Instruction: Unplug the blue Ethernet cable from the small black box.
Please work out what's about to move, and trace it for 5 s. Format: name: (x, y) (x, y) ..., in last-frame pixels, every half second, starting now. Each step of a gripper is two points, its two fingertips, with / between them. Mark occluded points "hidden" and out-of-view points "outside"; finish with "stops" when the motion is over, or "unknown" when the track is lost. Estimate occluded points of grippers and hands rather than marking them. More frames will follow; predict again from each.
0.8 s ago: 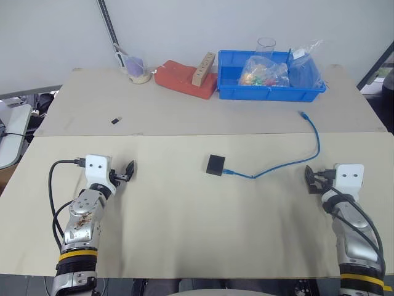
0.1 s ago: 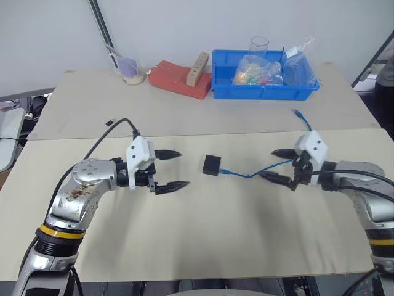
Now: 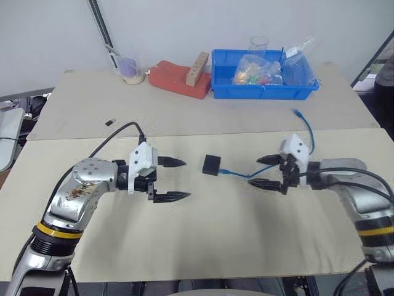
small black box: (212, 165) (212, 165) (215, 154) (207, 149) (197, 147) (197, 150) (200, 159) (201, 162) (202, 163) stops
blue Ethernet cable: (281, 158) (281, 158) (284, 154) (278, 150) (271, 148) (269, 150) (268, 154) (268, 155) stops
left gripper: (187, 163)/(191, 194) (183, 160)/(188, 192) (177, 152)/(186, 175) (182, 146)/(193, 158) (192, 146)/(199, 152) (196, 151)/(200, 156) (198, 158)/(202, 166) (200, 161)/(202, 170) (201, 162)/(204, 171) stops
right gripper: (256, 161)/(247, 181) (234, 162)/(229, 177) (230, 157)/(228, 164) (222, 151)/(221, 157) (215, 147)/(215, 154) (214, 149)/(213, 158) (214, 156)/(213, 171) (214, 162)/(212, 175) (214, 166)/(212, 175) stops

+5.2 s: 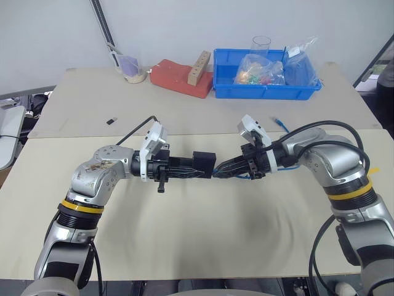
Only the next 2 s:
small black box: (204, 165) (187, 163) (186, 160) (172, 147) (171, 150)
blue Ethernet cable: (268, 158) (288, 159) (295, 158) (300, 161) (300, 161)
left gripper: (202, 163)/(205, 173) (185, 162)/(188, 171) (185, 160)/(188, 168) (172, 149)/(177, 154) (171, 147)/(181, 155)
right gripper: (214, 170)/(212, 176) (242, 175)/(240, 179) (247, 173)/(243, 187) (239, 140)/(226, 165) (241, 142)/(225, 165)

